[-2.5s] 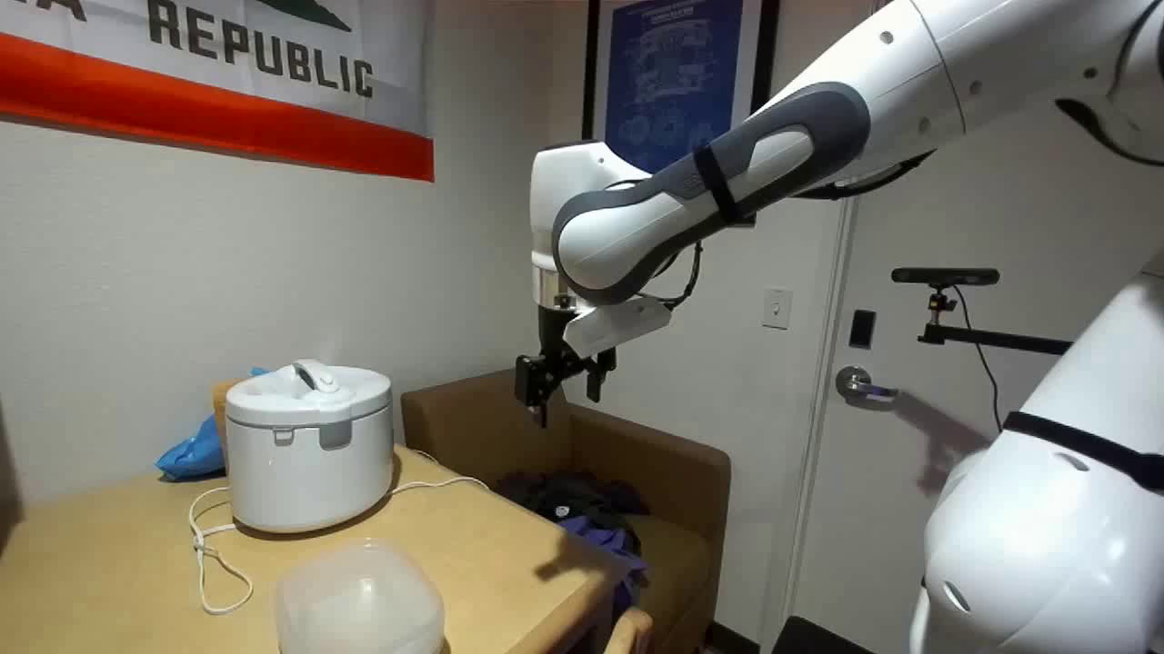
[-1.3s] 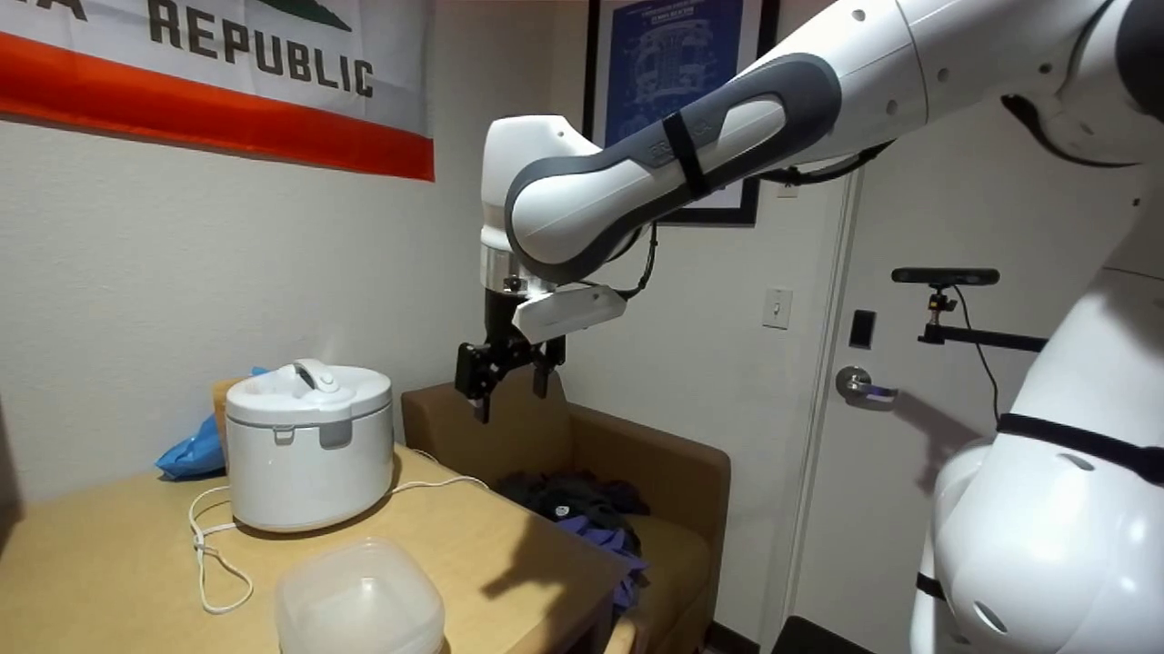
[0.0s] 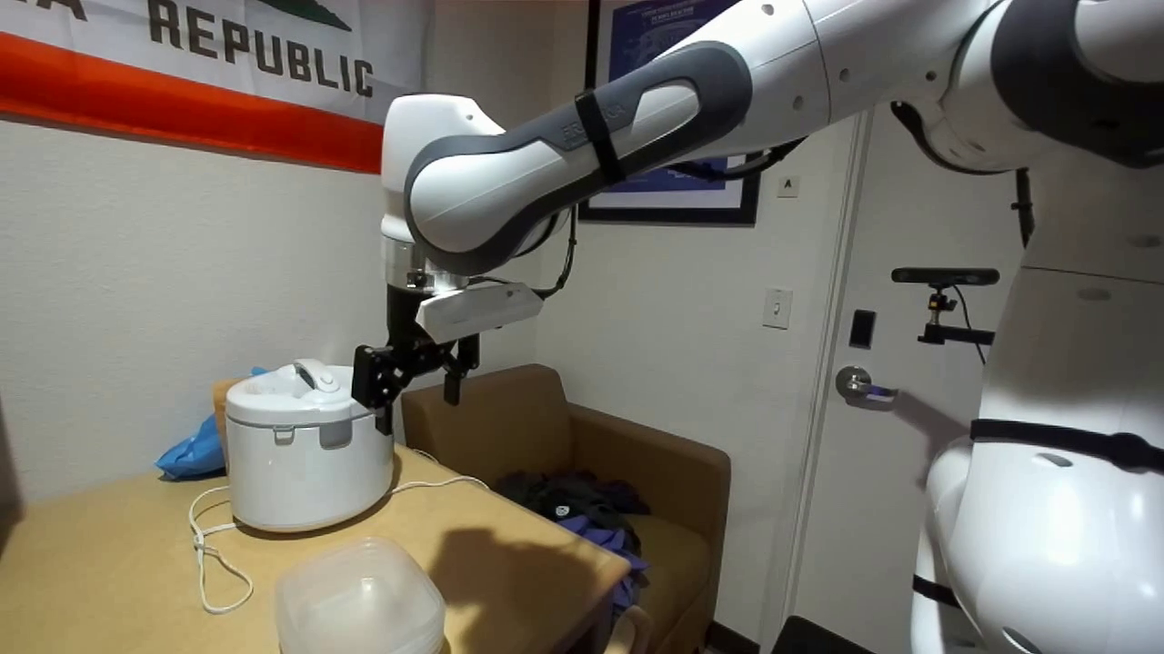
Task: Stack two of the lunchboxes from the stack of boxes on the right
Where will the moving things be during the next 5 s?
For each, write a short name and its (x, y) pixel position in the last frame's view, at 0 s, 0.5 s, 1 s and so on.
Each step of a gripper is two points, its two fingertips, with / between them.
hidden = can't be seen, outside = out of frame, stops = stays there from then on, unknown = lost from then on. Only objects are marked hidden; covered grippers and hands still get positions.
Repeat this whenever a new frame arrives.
clear plastic lunchbox: (360, 607) (360, 607) (360, 607) (360, 607) (359, 607) (358, 607) (357, 607) (350, 585) (343, 563) (339, 542) (371, 526)
gripper: (447, 403)/(386, 429) (420, 443)/(357, 474) (430, 497)/(369, 531) (428, 554)/(358, 582) (435, 563)/(367, 586) (430, 572)/(372, 593) (425, 581)/(380, 598) (412, 587)/(404, 590) (410, 576)/(402, 578) (408, 511)/(400, 514) (425, 470)/(417, 473)

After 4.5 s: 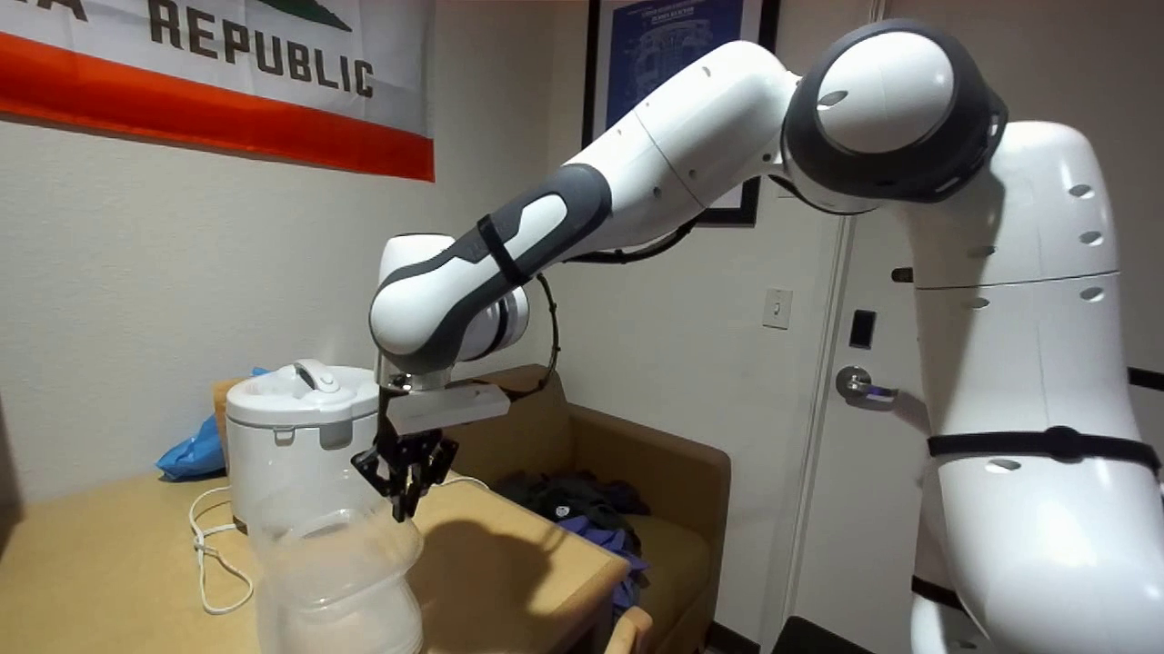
clear plastic lunchbox: (337, 543) (369, 527) (401, 511) (440, 532) (447, 536) (444, 532) (453, 534) (472, 549) (475, 561) (468, 563) (466, 565)
gripper: (407, 515)/(400, 518) (423, 472)/(416, 475) (461, 475)/(454, 477) (504, 514)/(497, 515) (501, 524)/(494, 524) (502, 527)/(495, 527) (509, 518)/(502, 518) (527, 525)/(521, 526) (527, 536)/(522, 537) (520, 536)/(514, 538) (534, 533)/(506, 541)

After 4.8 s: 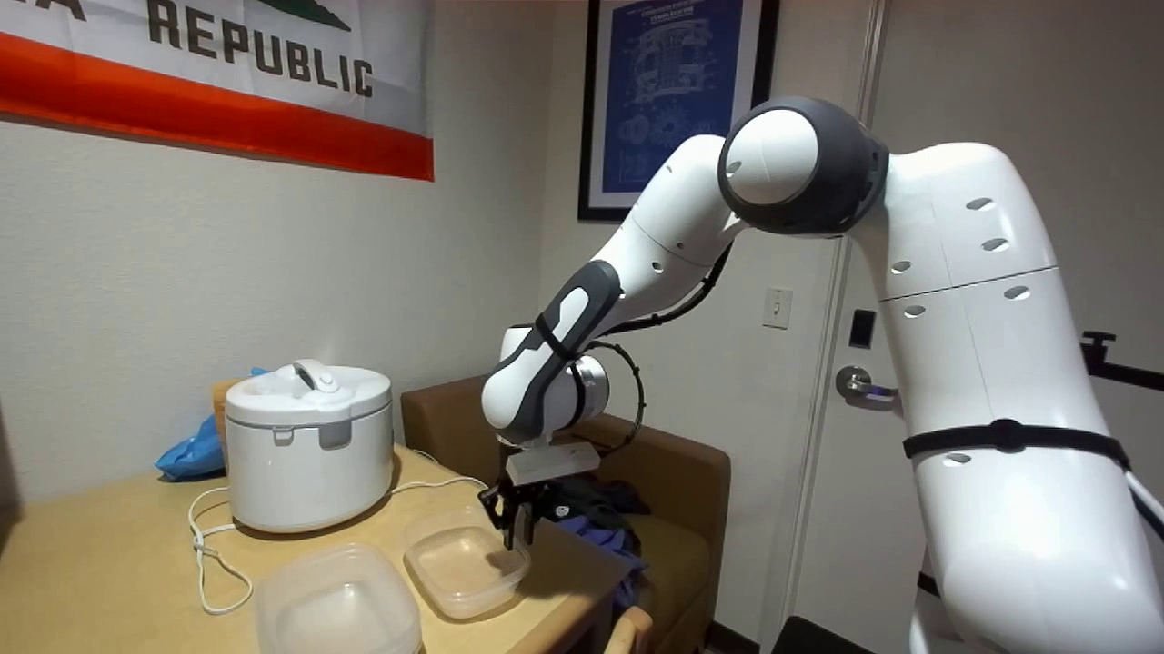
gripper: (527, 540)/(510, 545) (551, 509)/(508, 519) (565, 472)/(515, 486) (541, 448)/(485, 463) (516, 447)/(457, 464) (498, 455)/(439, 476) (447, 481)/(389, 510) (418, 525)/(361, 557) (409, 562)/(353, 596) (399, 580)/(372, 596) (412, 567)/(364, 596)

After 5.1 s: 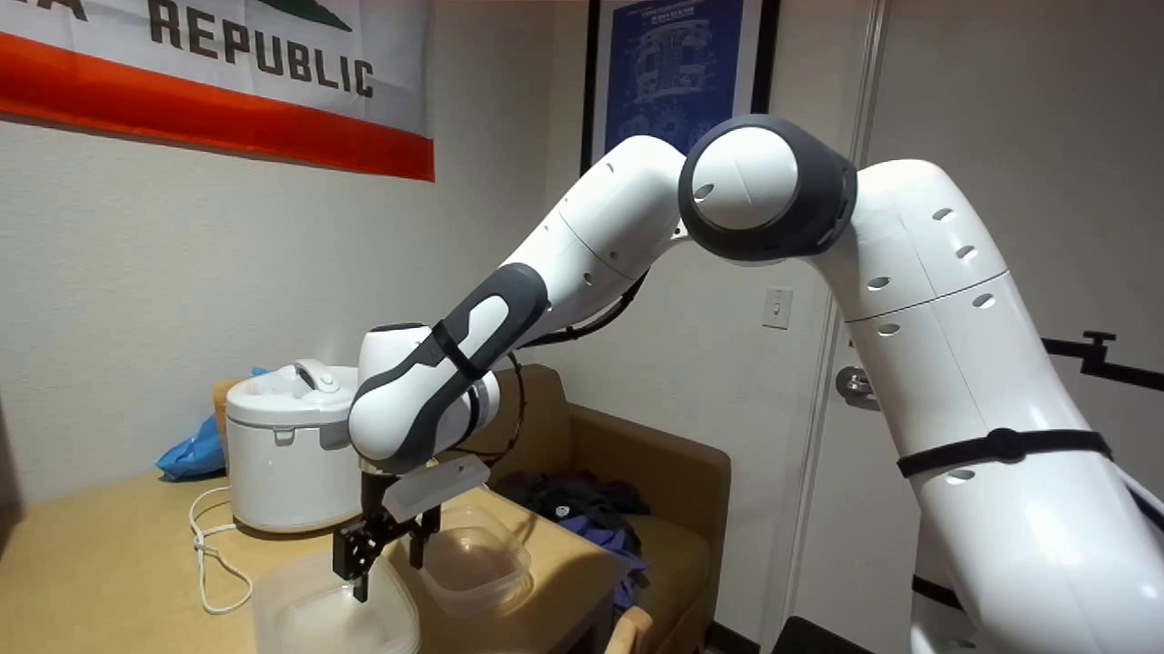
clear plastic lunchbox: (337, 614) (337, 614) (337, 614) (337, 614) (337, 614) (337, 614) (337, 614) (340, 615) (344, 601) (353, 588) (377, 567)
gripper: (413, 565)/(364, 595) (398, 563)/(375, 577) (390, 558)/(380, 564) (405, 549)/(368, 572) (407, 552)/(372, 574) (408, 560)/(377, 579) (399, 572)/(390, 578) (396, 573)/(392, 576) (396, 557)/(393, 560) (406, 532)/(402, 534) (423, 520)/(419, 522)

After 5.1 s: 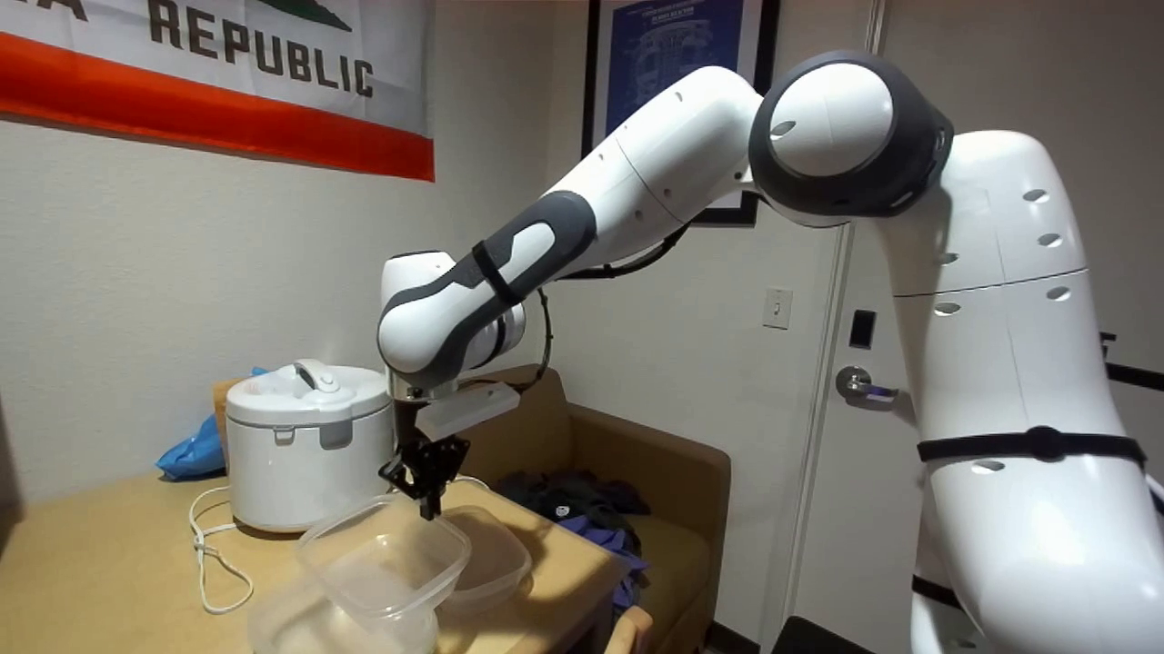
clear plastic lunchbox: (384, 561) (417, 539) (439, 531) (450, 535) (458, 536) (464, 534) (468, 535) (470, 543) (472, 551) (469, 558) (462, 565)
gripper: (431, 514)/(428, 516) (469, 493)/(465, 494) (485, 489)/(482, 490) (500, 496)/(497, 497) (499, 505)/(495, 506) (509, 499)/(506, 500) (511, 496)/(508, 497) (512, 503)/(509, 503) (514, 513)/(511, 514) (515, 517)/(511, 518) (505, 525)/(502, 526)

